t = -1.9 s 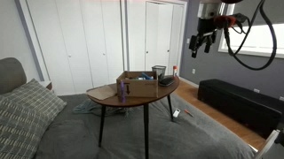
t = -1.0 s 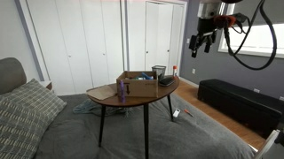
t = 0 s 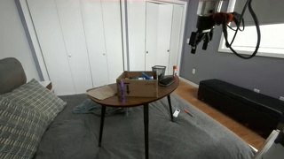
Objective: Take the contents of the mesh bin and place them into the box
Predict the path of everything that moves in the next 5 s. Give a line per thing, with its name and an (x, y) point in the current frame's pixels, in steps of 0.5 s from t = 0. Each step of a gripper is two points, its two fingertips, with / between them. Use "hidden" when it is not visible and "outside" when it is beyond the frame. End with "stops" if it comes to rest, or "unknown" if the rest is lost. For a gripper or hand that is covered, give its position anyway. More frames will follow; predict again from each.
black mesh bin: (158, 73) (158, 73) (158, 73) (158, 73) (158, 73) (158, 73) (158, 73) (158, 73) (159, 73) (157, 71) (154, 68)
dark green item: (158, 76) (158, 76) (158, 76) (158, 76) (158, 76) (158, 76) (158, 76) (158, 76) (158, 76) (156, 74) (153, 71)
gripper: (203, 49)/(193, 53) (190, 50)/(182, 53) (178, 53)/(171, 56) (173, 56)/(166, 58) (173, 56)/(166, 58) (170, 61)/(164, 63) (165, 64)/(160, 66) (160, 66)/(157, 68) (157, 69)/(155, 70) (156, 70)/(155, 70) (151, 66)/(151, 66)

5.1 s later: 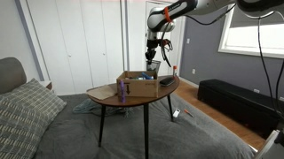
black mesh bin: (153, 68) (146, 59) (138, 53) (134, 54) (141, 56) (141, 56) (140, 56) (138, 58) (132, 61) (127, 61) (125, 61)
dark green item: (152, 71) (146, 62) (137, 56) (133, 57) (140, 58) (140, 58) (139, 58) (138, 60) (133, 62) (131, 67) (132, 76)
gripper: (150, 64)/(150, 64) (144, 54)/(144, 54) (136, 47)/(136, 47) (134, 47)/(134, 47) (143, 49)/(143, 48) (144, 48)/(145, 48) (142, 49)/(142, 48) (141, 52)/(141, 51) (136, 55)/(137, 54) (131, 53)/(132, 53) (130, 54)/(131, 53)

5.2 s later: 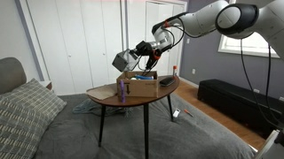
black mesh bin: (125, 61) (126, 59) (135, 54) (145, 49) (155, 49) (159, 56) (159, 65) (157, 72) (155, 73) stops
gripper: (131, 55)/(131, 54) (131, 53)/(131, 52) (137, 46)/(137, 45) (146, 41)/(146, 40) (154, 43)/(154, 42) (160, 50)/(160, 49) (158, 60)/(157, 60) (155, 68)/(155, 68) (153, 69)/(153, 69) (149, 67)/(147, 68) (147, 59)/(143, 61)

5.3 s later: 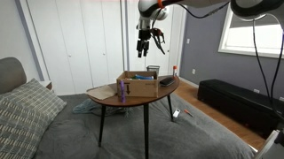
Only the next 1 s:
gripper: (145, 56)/(140, 57) (151, 43)/(144, 43) (165, 26)/(157, 23)

